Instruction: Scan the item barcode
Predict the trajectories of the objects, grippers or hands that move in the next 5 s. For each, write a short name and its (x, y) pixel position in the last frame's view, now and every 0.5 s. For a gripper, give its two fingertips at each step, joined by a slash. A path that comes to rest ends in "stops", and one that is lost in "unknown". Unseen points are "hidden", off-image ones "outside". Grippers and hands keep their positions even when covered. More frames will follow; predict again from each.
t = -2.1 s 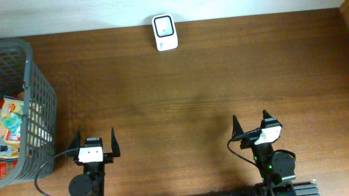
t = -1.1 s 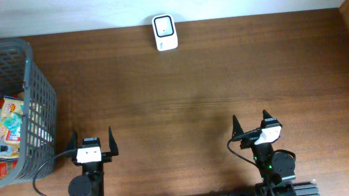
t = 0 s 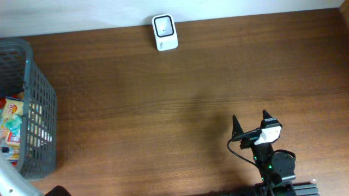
small teal tissue pack: (12, 122) (13, 126) (29, 92) (133, 92) (164, 102) (164, 102) (164, 102) (164, 102) (164, 102) (165, 102) (167, 101)
yellow snack bag: (10, 127) (10, 127) (12, 128) (12, 128) (12, 128) (12, 128) (12, 128) (7, 115) (60, 104) (138, 104) (149, 114)
left gripper: outside (10, 113)/(17, 124) (27, 81)/(30, 97) (131, 66)/(133, 85) outside outside (11, 102)/(20, 114) (3, 102)/(7, 116) (57, 90)/(59, 105) (135, 72)/(139, 88) (146, 54)/(153, 73)

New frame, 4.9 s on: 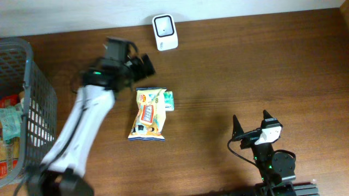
small teal tissue pack: (167, 101) (167, 101) (167, 101) (167, 101) (172, 100) (177, 99) (178, 99) (178, 99) (178, 99) (179, 99) (184, 100)
yellow snack bag: (149, 114) (149, 114) (149, 114) (149, 114) (156, 115) (164, 116) (165, 117) (165, 117) (165, 117) (165, 117) (171, 117)
white tube with gold cap: (32, 120) (32, 120) (31, 118) (25, 109) (75, 111) (129, 113) (140, 114) (140, 114) (140, 114) (141, 113) (147, 114)
teal wipes pouch: (10, 121) (10, 121) (11, 121) (16, 122) (19, 122) (22, 122) (23, 122) (23, 122) (11, 108) (87, 107) (132, 109)
left gripper: (146, 54)/(153, 73) outside (16, 93)/(21, 108) (15, 88)/(21, 104) (74, 85)/(77, 101) (137, 82)/(138, 99) (99, 91)/(101, 107) (36, 102)/(39, 116) (5, 95)/(9, 107) (87, 92)/(88, 106) (133, 58)/(134, 79)

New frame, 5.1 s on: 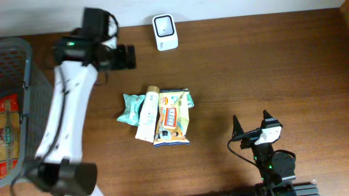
small teal tissue pack: (185, 100) (185, 100) (185, 100) (185, 100) (185, 100) (185, 100) (194, 101) (200, 101) stops
yellow snack bag: (173, 118) (173, 118) (173, 118) (173, 118) (173, 118) (173, 118) (179, 118) (184, 119) (184, 119) (184, 119) (197, 110)
white tube with gold cap: (148, 114) (148, 114) (148, 114) (148, 114) (148, 114) (148, 114) (156, 114) (162, 114) stops
teal wipes pouch: (132, 109) (132, 109) (132, 109) (132, 109) (132, 109) (132, 109) (142, 109) (149, 108) stops
orange spaghetti packet: (8, 136) (8, 136) (7, 136) (9, 113) (17, 57) (94, 89) (125, 101) (133, 103) (129, 105) stops
left gripper: (133, 46)/(134, 69) (58, 84)/(61, 101) (12, 112)/(17, 125) (14, 103)/(21, 119) (24, 59)/(34, 81) (100, 77)/(103, 93) (140, 87)/(141, 102) (140, 76)/(144, 95) (100, 50)/(109, 73) (63, 53)/(74, 76) (63, 53)/(74, 76)
right gripper: (234, 115)/(264, 110) (234, 115)/(264, 110) (234, 115)/(264, 110) (234, 115)/(264, 110) (234, 115)/(264, 110) (234, 115)/(264, 110) (234, 115)/(264, 110) (234, 115)/(264, 110) (232, 116)/(261, 110) (222, 123)/(249, 110) (221, 118)/(239, 105)

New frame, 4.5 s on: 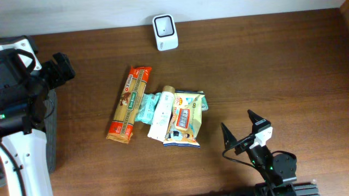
small teal tissue pack: (200, 101) (200, 101) (200, 101) (200, 101) (199, 102) (198, 102) (198, 102) hidden hidden (199, 102) (196, 108)
yellow snack bag: (184, 119) (197, 110) (210, 102) (222, 94) (219, 100) (216, 103) (216, 103) (215, 103) (219, 98) (225, 89) (220, 90)
right gripper: (222, 123)/(249, 110) (221, 118)/(239, 105) (219, 113)/(229, 99) (218, 108)/(219, 94) (202, 106)/(200, 92) (200, 108)/(199, 96) (221, 117)/(225, 111) (199, 119)/(200, 110) (198, 107)/(198, 94) (230, 89)/(229, 79) (232, 92)/(230, 87)

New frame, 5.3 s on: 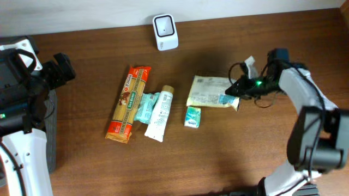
yellow snack bag: (213, 93) (202, 84) (192, 42) (190, 11) (177, 18) (176, 19) (255, 26) (260, 84) stops
right gripper: (226, 93)/(228, 89) (216, 86)/(217, 84) (198, 59)/(197, 50) (189, 9)/(185, 7) (177, 15)/(172, 14) (176, 16)/(172, 15) (269, 53)/(272, 44) (285, 100)/(275, 88) (230, 105)/(223, 98) (197, 114)/(195, 105) (194, 115)/(194, 103)

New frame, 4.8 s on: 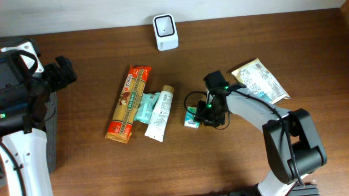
small teal tissue pack: (193, 117) (187, 115) (185, 115) (185, 115) (185, 117) (184, 119) (184, 121) (186, 117) (196, 96) (196, 99) (198, 63)
right gripper: (196, 121)/(197, 108) (191, 106)/(190, 95) (190, 103)/(187, 94) (193, 107)/(187, 100) (193, 108)/(187, 100) (195, 115)/(189, 108) (193, 121)/(189, 115) (196, 114)/(192, 109) (202, 100)/(201, 91) (198, 101)/(196, 90) (202, 70)/(201, 66)

